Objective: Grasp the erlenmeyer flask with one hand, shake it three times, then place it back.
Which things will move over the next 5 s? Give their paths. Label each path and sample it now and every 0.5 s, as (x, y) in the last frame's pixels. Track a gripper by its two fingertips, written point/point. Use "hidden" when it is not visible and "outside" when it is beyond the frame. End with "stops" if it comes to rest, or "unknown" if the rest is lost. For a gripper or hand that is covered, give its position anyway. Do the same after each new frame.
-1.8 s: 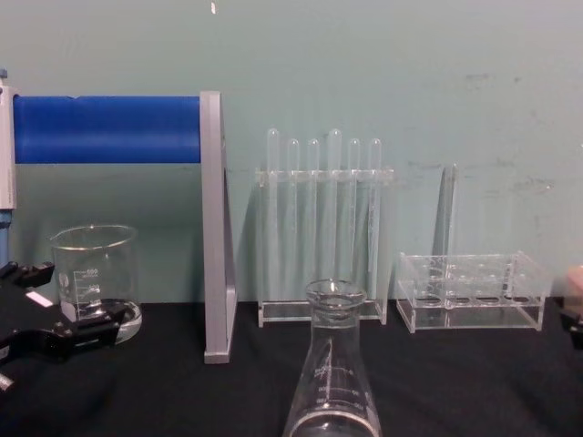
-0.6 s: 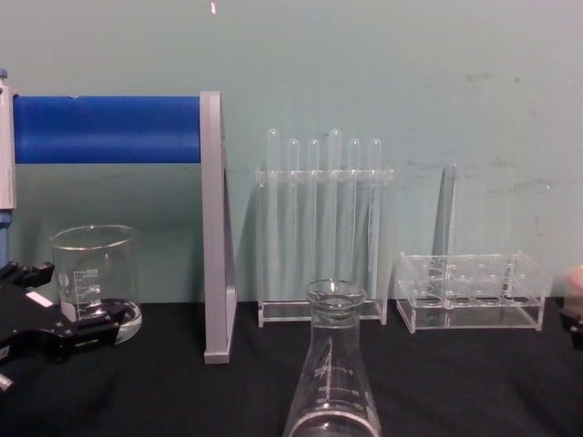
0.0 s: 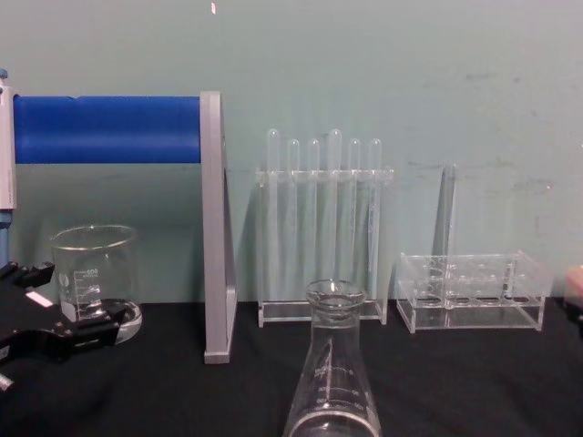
glass erlenmeyer flask: (333, 390) (333, 390) (333, 390) (333, 390) (333, 390) (333, 390) (333, 390) (333, 390) (333, 390) (335, 389) (335, 351)
robot's right gripper: (573, 303)/outside (552, 317)/outside (477, 344)/(541, 305) (401, 361)/(464, 319) (341, 360)/(405, 314) (299, 349)/(363, 304) (282, 339)/(347, 297) (283, 337)/(349, 298) (287, 334)/(344, 301) (302, 325)/(331, 308) (304, 280)/(334, 265)

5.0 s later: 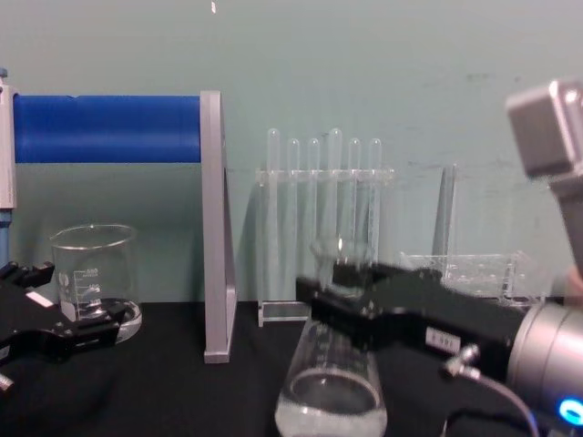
glass erlenmeyer flask: (335, 351) (358, 283) (339, 285) (321, 286) (223, 312) (234, 310) (342, 272) (430, 247) (452, 246) (401, 260) (320, 280)
robot's right gripper: (304, 280)/(334, 265) (329, 207)/(359, 195) (333, 198)/(363, 187) (289, 205)/(320, 194) (187, 219)/(224, 205) (197, 219)/(234, 205) (325, 190)/(356, 180) (411, 178)/(442, 169) (438, 179)/(469, 171) (368, 188)/(399, 178) (283, 200)/(315, 187)

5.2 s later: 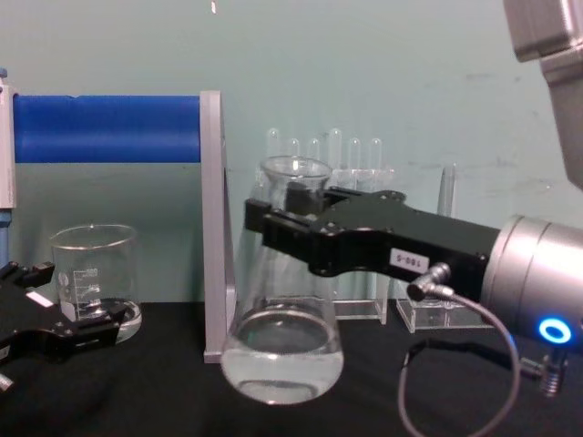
glass erlenmeyer flask: (288, 289) (244, 305) (318, 275) (392, 254) (450, 242) (442, 244) (367, 251) (289, 267) (237, 281) (293, 258) (381, 230)
robot's right gripper: (252, 206)/(285, 192) (205, 216)/(239, 199) (274, 197)/(306, 184) (372, 184)/(402, 174) (434, 174)/(465, 165) (415, 178)/(446, 168) (338, 181)/(368, 170) (253, 189)/(285, 175) (196, 196)/(231, 179) (255, 182)/(287, 167) (351, 161)/(381, 149)

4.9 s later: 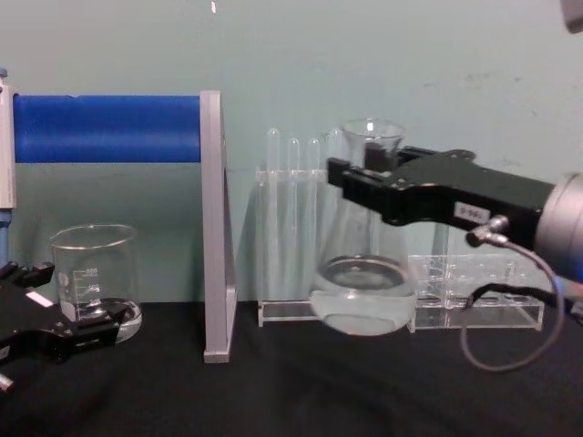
glass erlenmeyer flask: (367, 233) (438, 219) (450, 224) (390, 242) (349, 259) (342, 280) (339, 323) (338, 355) (339, 376) (340, 384) (339, 387)
robot's right gripper: (338, 163)/(369, 151) (411, 153)/(442, 143) (430, 157)/(461, 146) (351, 174)/(381, 162) (310, 187)/(341, 174) (310, 203)/(341, 190) (305, 252)/(335, 237) (303, 288)/(333, 273) (304, 307)/(335, 291) (306, 316)/(337, 301) (305, 320)/(335, 305)

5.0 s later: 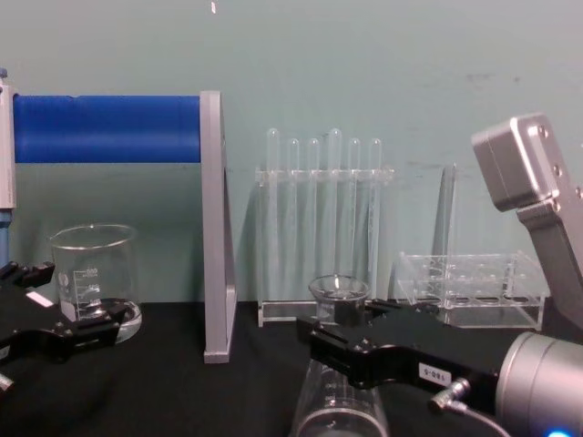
robot's right gripper: (305, 320)/(335, 305) (298, 322)/(340, 301) (286, 330)/(353, 296) (303, 335)/(370, 300) (354, 371)/(417, 327) (469, 336)/(534, 301) (474, 296)/(541, 255) (467, 296)/(534, 254) stops

